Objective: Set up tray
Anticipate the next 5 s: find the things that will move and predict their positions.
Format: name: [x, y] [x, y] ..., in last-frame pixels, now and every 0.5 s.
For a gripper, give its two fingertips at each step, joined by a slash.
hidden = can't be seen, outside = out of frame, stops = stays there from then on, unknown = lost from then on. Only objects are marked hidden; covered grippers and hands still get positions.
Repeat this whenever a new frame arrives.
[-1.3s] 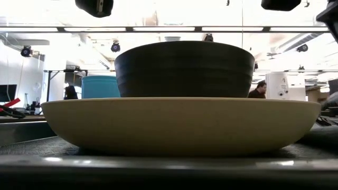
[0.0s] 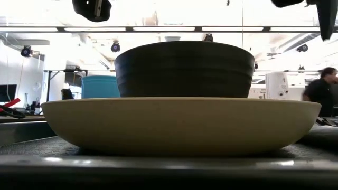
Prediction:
robot's left gripper: outside outside outside outside outside outside [81, 8]/outside [77, 27]/[69, 17] [81, 51]/[74, 43] [81, 70]/[75, 63] [80, 68]/[74, 61]
robot's right gripper: outside/[329, 44] outside outside outside outside [254, 8]/[250, 18] [259, 20]/[256, 29] [262, 50]/[260, 57] [261, 53]/[259, 59] [260, 64]/[259, 69] [260, 58]/[259, 63]

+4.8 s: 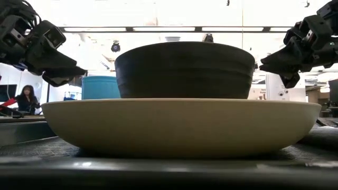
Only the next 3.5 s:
robot's left gripper: [80, 76]/[74, 69] [81, 52]/[74, 44] [81, 55]/[74, 48] stops
robot's right gripper: [260, 64]/[259, 68] [263, 42]/[260, 48] stops

